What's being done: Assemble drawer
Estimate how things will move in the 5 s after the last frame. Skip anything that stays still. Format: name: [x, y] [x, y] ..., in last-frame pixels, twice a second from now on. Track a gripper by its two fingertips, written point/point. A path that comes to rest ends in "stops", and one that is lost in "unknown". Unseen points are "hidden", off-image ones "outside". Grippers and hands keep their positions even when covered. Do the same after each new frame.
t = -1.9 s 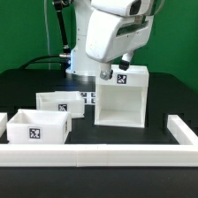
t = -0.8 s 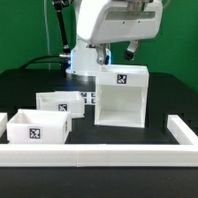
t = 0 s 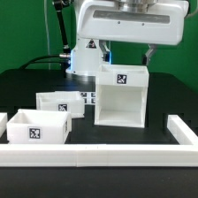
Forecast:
white drawer housing: [121, 96] [121, 96] [121, 96] [122, 96] [123, 96] [121, 96] [121, 96] [122, 100] [127, 108] stops
gripper: [110, 61]/[141, 63] [116, 60]/[147, 63] [129, 64]/[158, 65] [129, 69]/[158, 70] [132, 77]/[160, 77] [144, 77]/[149, 77] [146, 77]/[147, 77] [146, 79]/[148, 79] [152, 86]/[154, 86] [155, 88]/[157, 88] [157, 88]/[159, 88]

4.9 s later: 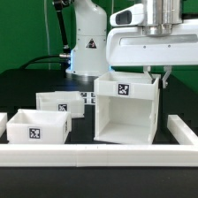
white drawer housing: [127, 108] [130, 106] [133, 105] [139, 105] [146, 108] [156, 114] [160, 116] stops
gripper: [157, 87]/[159, 87] [161, 88]/[163, 88] [161, 87]/[162, 87] [159, 87]/[160, 87] [166, 93]/[166, 93] [178, 98]/[179, 99] [183, 101]/[184, 102] [179, 99]/[189, 104] [159, 81]/[183, 82] [147, 72]/[174, 71] [133, 73]/[169, 70]

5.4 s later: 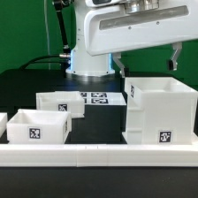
white drawer with knob: [39, 127] [39, 127] [39, 127] [39, 127] [39, 127] [39, 127] [39, 127] [39, 127] [37, 127] [34, 127] [34, 123]
gripper: [130, 76]/[167, 70] [79, 79]/[116, 74] [62, 87]/[98, 82] [51, 94]/[86, 93] [44, 110]/[78, 109] [43, 118]/[76, 118] [44, 129]/[76, 130] [46, 130]/[78, 131] [60, 130]/[65, 131] [61, 130]/[63, 130] [59, 123]/[61, 123]

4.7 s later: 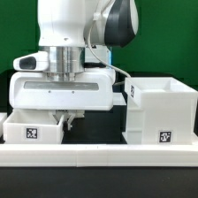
white drawer with knob: [34, 127] [34, 120] [50, 123] [61, 124] [73, 126] [77, 127] [89, 128] [91, 128] [90, 129] [85, 129] [77, 129]
gripper: [61, 130]/[63, 130] [59, 122]/[61, 122] [67, 122]/[69, 122] [67, 123]/[69, 123] [74, 123]/[75, 123] [73, 124]/[73, 123] [86, 124]/[86, 124] [86, 124]/[86, 124] [85, 124]/[86, 123] [86, 124]/[86, 123] [72, 124]/[72, 123]

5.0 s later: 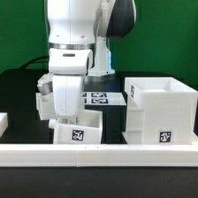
white drawer with knob: [77, 129] [84, 128] [80, 128] [86, 130] [92, 132] [101, 132] [110, 132] [112, 133] stops
gripper: [72, 124]/[72, 123] [75, 124]/[75, 124] [69, 125]/[69, 124] [81, 127]/[81, 126] [82, 128]/[82, 127] [93, 130]/[92, 129] [96, 130]/[96, 129] [100, 131]/[100, 130] [101, 131]/[101, 130] [102, 131]/[102, 130] [100, 130]/[100, 130]

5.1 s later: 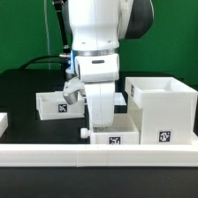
white drawer with knob: [113, 134] [114, 134] [114, 134] [114, 134] [115, 134] [120, 134] stops
gripper: [100, 130]/[100, 130] [102, 131]/[102, 130] [101, 131]/[101, 130] [101, 130]/[101, 129] [102, 130]/[102, 130] [106, 131]/[105, 130] [107, 132]/[105, 128] [108, 126]/[104, 114] [97, 111]/[93, 101] [83, 121]/[80, 109] [85, 134]/[81, 119]

